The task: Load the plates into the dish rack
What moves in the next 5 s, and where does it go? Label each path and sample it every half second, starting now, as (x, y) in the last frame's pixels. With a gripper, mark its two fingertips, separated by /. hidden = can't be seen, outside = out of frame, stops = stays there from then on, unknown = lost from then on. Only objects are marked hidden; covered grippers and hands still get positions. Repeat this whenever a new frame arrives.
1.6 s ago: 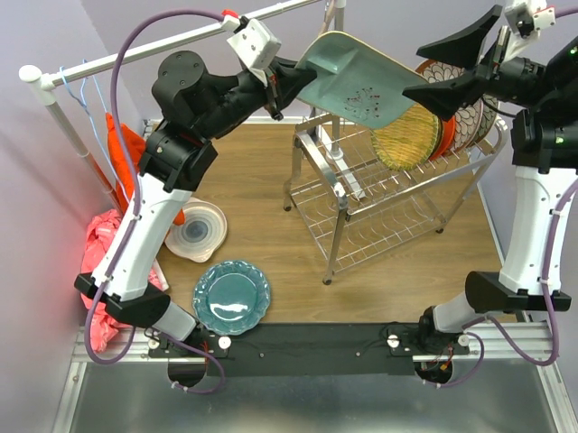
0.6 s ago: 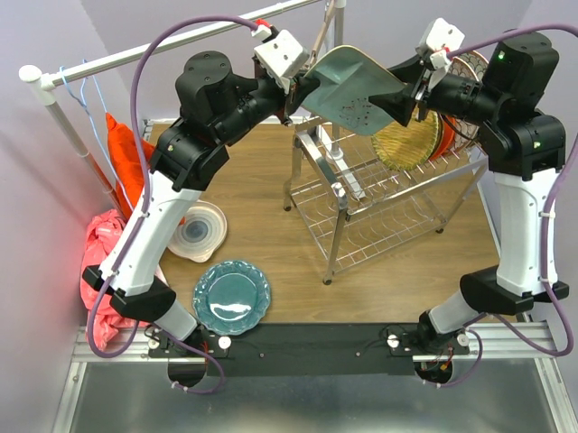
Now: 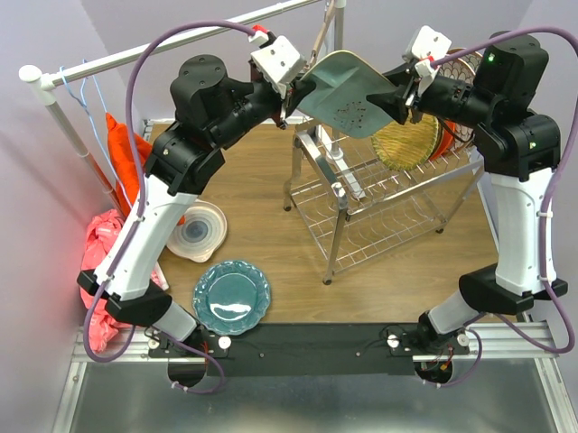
light green divided rectangular plate: (350, 94) (351, 97) (351, 100) (353, 101) (354, 103) (353, 104) (353, 104) (356, 102) (372, 95) (387, 89) (395, 93)
robot's left gripper: (314, 79)/(315, 81) (318, 83)/(319, 85) (313, 79)/(319, 86) (313, 77)/(314, 78) (314, 80)/(315, 81) (314, 79)/(315, 80) (313, 78)/(314, 79) (301, 56)/(317, 74) (242, 41)/(275, 65) (224, 83)/(255, 100) (230, 94)/(259, 110)
robot's right gripper: (364, 97)/(374, 77) (366, 92)/(369, 85) (369, 91)/(373, 83) (366, 93)/(370, 86) (367, 97)/(371, 90) (366, 99)/(372, 89) (370, 92)/(371, 91) (373, 90)/(373, 89) (389, 82)/(390, 81) (412, 81)/(413, 80) (417, 88)/(418, 87)

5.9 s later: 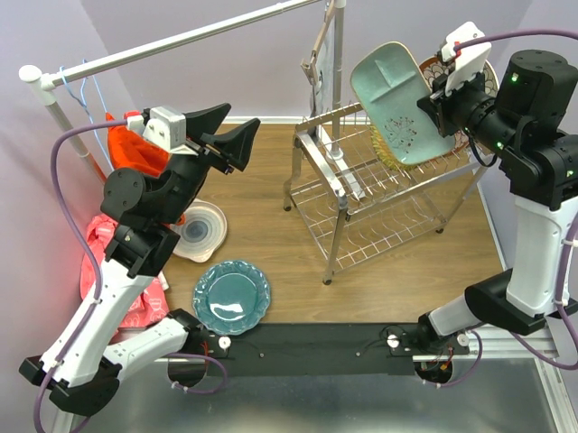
light green divided rectangular plate: (402, 103) (399, 108) (392, 118) (389, 119) (392, 117) (392, 116) (390, 116) (388, 117) stops
robot's left gripper: (229, 104)/(258, 118) (233, 107)/(261, 121) (231, 111)/(259, 124) (231, 112)/(259, 125) (229, 110)/(257, 123) (228, 114)/(256, 126) (226, 118)/(254, 130) stops
robot's right gripper: (423, 96)/(424, 95) (418, 101)/(419, 100) (409, 109)/(410, 109) (407, 111)/(408, 110) (408, 108)/(409, 108) (411, 106)/(412, 106) (406, 108)/(406, 107) stops

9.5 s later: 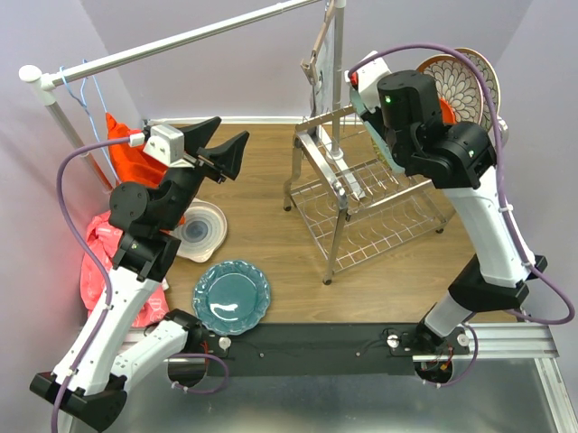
light green divided rectangular plate: (382, 123) (385, 121) (387, 120) (388, 122) (389, 123) (391, 123) (391, 124) (389, 128) (389, 132) stops
robot's left gripper: (219, 117)/(247, 130) (221, 117)/(249, 131) (225, 117)/(252, 130) (228, 115)/(255, 128) (232, 114)/(258, 127) (235, 111)/(261, 124) (234, 111)/(261, 124) (234, 111)/(260, 124) (230, 111)/(257, 124) (230, 110)/(257, 123) (228, 115)/(255, 128)
robot's right gripper: (396, 114)/(401, 110) (399, 114)/(403, 110) (399, 109)/(404, 106) (400, 114)/(405, 111) (401, 115)/(406, 112) (405, 116)/(410, 113) (406, 117)/(411, 114) (406, 120)/(411, 116) stops

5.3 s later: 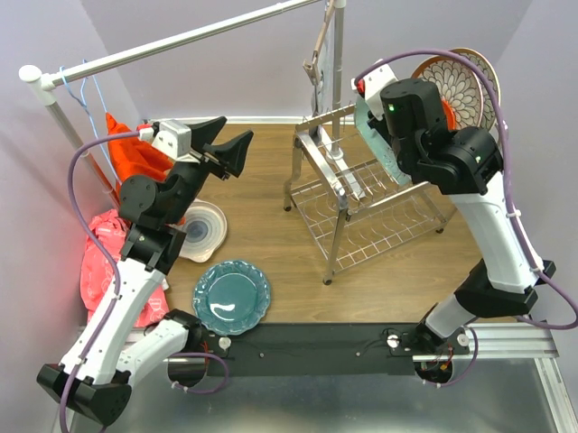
white plate with blue-grey rings: (195, 230) (195, 230) (195, 230) (195, 230) (195, 230) (195, 230) (195, 230) (198, 204) (202, 187) (213, 182) (219, 167)
robot's left gripper: (225, 117)/(251, 130) (224, 119)/(250, 132) (233, 131)/(256, 137) (226, 185)/(249, 181) (226, 214)/(245, 210) (223, 217)/(236, 214) (224, 219)/(225, 219) (225, 195)/(225, 195) (222, 168)/(222, 168) (229, 157)/(229, 157) (233, 151)/(233, 151)
robot's right gripper: (401, 124)/(413, 116) (396, 109)/(431, 85) (372, 111)/(412, 82) (313, 140)/(334, 96) (317, 170)/(332, 124) (321, 170)/(338, 125) stops

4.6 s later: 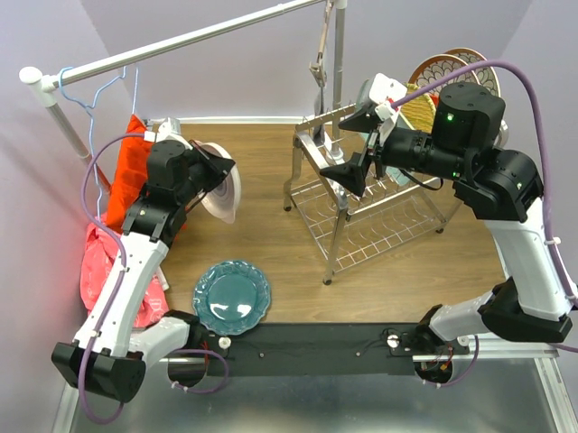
white plate with blue-grey rings: (217, 181) (220, 162) (223, 124) (246, 81) (304, 69) (365, 86) (370, 105) (372, 114) (373, 121) (373, 124) (374, 127)
orange cloth: (142, 182) (143, 181) (150, 190) (155, 192) (147, 186) (135, 180) (135, 180) (141, 181) stops
robot's left gripper: (232, 159)/(232, 159) (230, 140)/(230, 140) (219, 102)/(219, 102) (224, 45)/(224, 45) (292, 35)/(292, 35) (360, 49)/(360, 49) (373, 68)/(373, 68) (384, 80)/(384, 80) (383, 89)/(383, 89) (383, 90)/(383, 90) (385, 95)/(385, 95)
robot's right gripper: (319, 169)/(337, 125) (319, 156)/(342, 114) (341, 107)/(381, 74) (356, 93)/(401, 64) (385, 77)/(435, 56) (439, 57)/(496, 54) (458, 54)/(516, 57) (460, 57)/(518, 60) (462, 57)/(519, 61) (461, 57)/(519, 61) (459, 61)/(515, 64)

